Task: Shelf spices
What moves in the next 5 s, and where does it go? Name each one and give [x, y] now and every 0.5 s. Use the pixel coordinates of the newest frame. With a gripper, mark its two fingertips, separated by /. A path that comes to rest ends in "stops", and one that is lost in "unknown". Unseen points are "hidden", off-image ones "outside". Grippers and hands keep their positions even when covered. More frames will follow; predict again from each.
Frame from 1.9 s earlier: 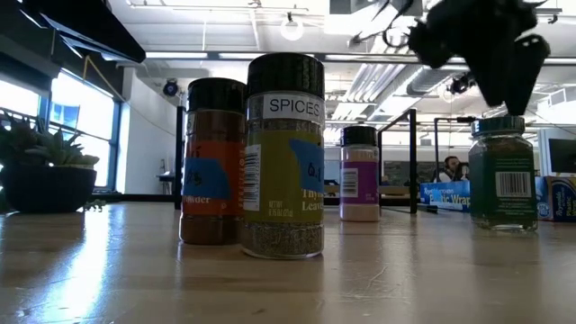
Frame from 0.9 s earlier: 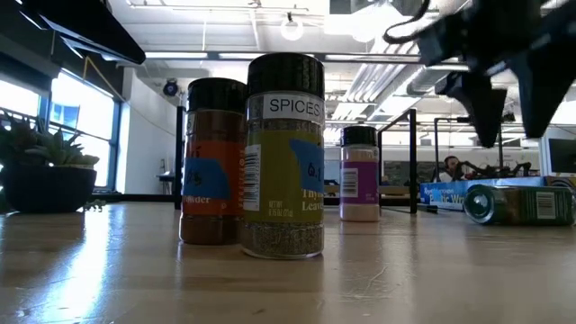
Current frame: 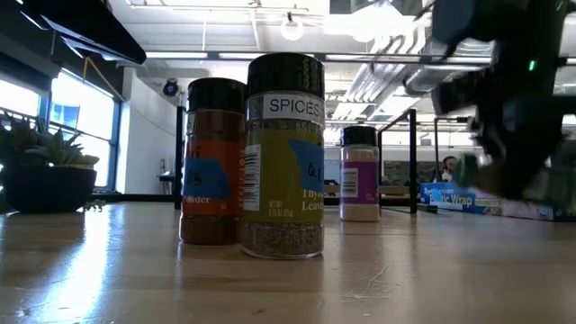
robot's left gripper: [145, 58]/[145, 58] [201, 26]/[201, 25] [314, 2]/outside outside outside outside outside outside [360, 16]/outside outside outside
robot's right gripper: [513, 202]/[501, 198] outside outside outside outside outside outside outside outside outside outside

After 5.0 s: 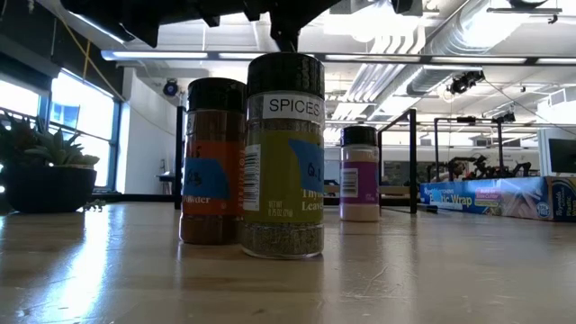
green-capped glass spice jar: hidden [273, 2] hidden hidden hidden hidden hidden hidden [312, 25] hidden hidden
robot's left gripper: outside [297, 15]/outside outside outside outside outside outside [234, 26]/outside [203, 11]/outside [174, 26]/outside [160, 17]/outside
robot's right gripper: outside outside outside outside outside outside outside outside [312, 22]/[313, 32] [299, 70]/[301, 77] [310, 129]/[311, 133]

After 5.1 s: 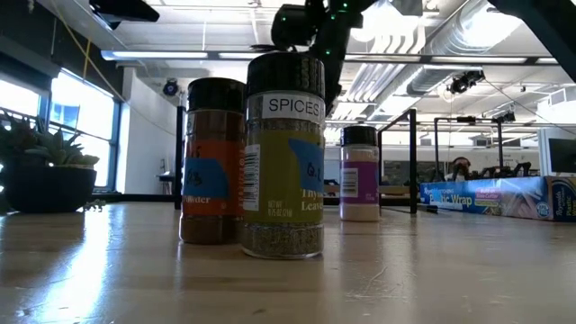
robot's left gripper: [159, 16]/outside [160, 16]/outside [160, 16]/outside [160, 16]/outside [160, 16]/outside [160, 17]/outside [162, 23]/outside [155, 16]/outside [141, 1]/outside [137, 5]/outside [136, 6]/outside
robot's right gripper: [308, 134]/[308, 137] [304, 135]/[307, 139] [304, 136]/[307, 139] [306, 136]/[303, 135] [306, 137]/[304, 134] [307, 138]/[306, 135] [299, 109]/[300, 107] [329, 32]/[326, 36] outside/[377, 17] [354, 90]/[351, 90] [345, 128]/[345, 129]

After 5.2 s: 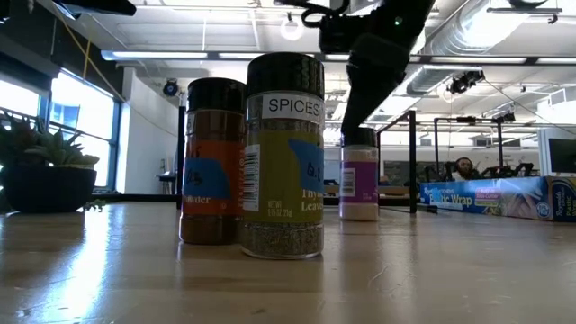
purple-label spice jar: [359, 174] [362, 174] [372, 138] [361, 81] [352, 123] [347, 148] [343, 162] stops
robot's left gripper: [135, 6]/outside [135, 7]/outside [134, 6]/outside [135, 3]/outside outside outside outside outside outside outside outside
robot's right gripper: [344, 131]/[345, 132] [353, 147]/[352, 146] [357, 129]/[354, 131] [351, 35]/[353, 40] [338, 106]/[342, 109] [331, 139]/[335, 141] [331, 145]/[334, 147] [331, 144]/[335, 147] [329, 143]/[334, 147] [326, 62]/[327, 69] outside

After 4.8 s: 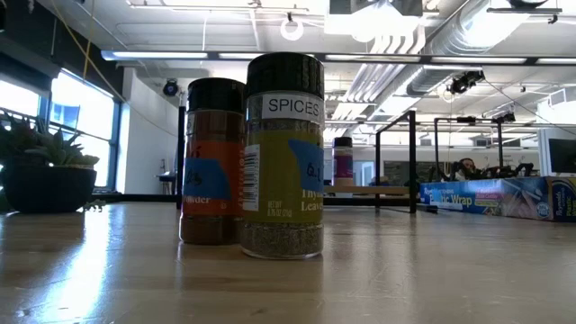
orange-label spice jar: hidden hidden hidden hidden hidden [405, 64] [357, 132] [350, 148] [351, 157] stops
robot's right gripper: outside outside outside outside outside [389, 38]/[386, 45] [344, 117]/[349, 120] [337, 132]/[345, 134] [333, 127]/[342, 127] [347, 121]/[353, 122] [340, 134]/[342, 134]

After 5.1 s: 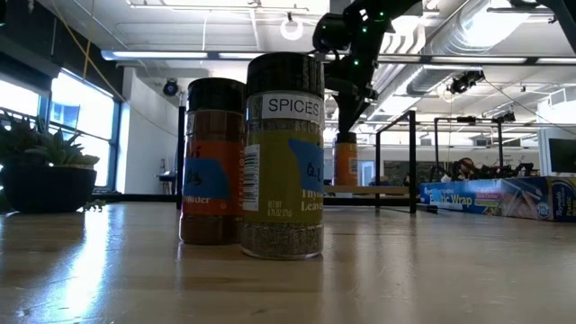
olive-label thyme jar: [284, 157] [284, 157] [284, 157] [284, 157] [294, 157] [321, 157] [340, 157] stops
robot's right gripper: [340, 134]/[342, 134] [329, 71]/[331, 71] outside outside/[206, 31] [205, 113]/[217, 125] [215, 80]/[226, 93] [354, 91]/[362, 93] [346, 133]/[357, 136] [342, 142]/[356, 145] [341, 109]/[355, 114] [359, 135]/[366, 137]

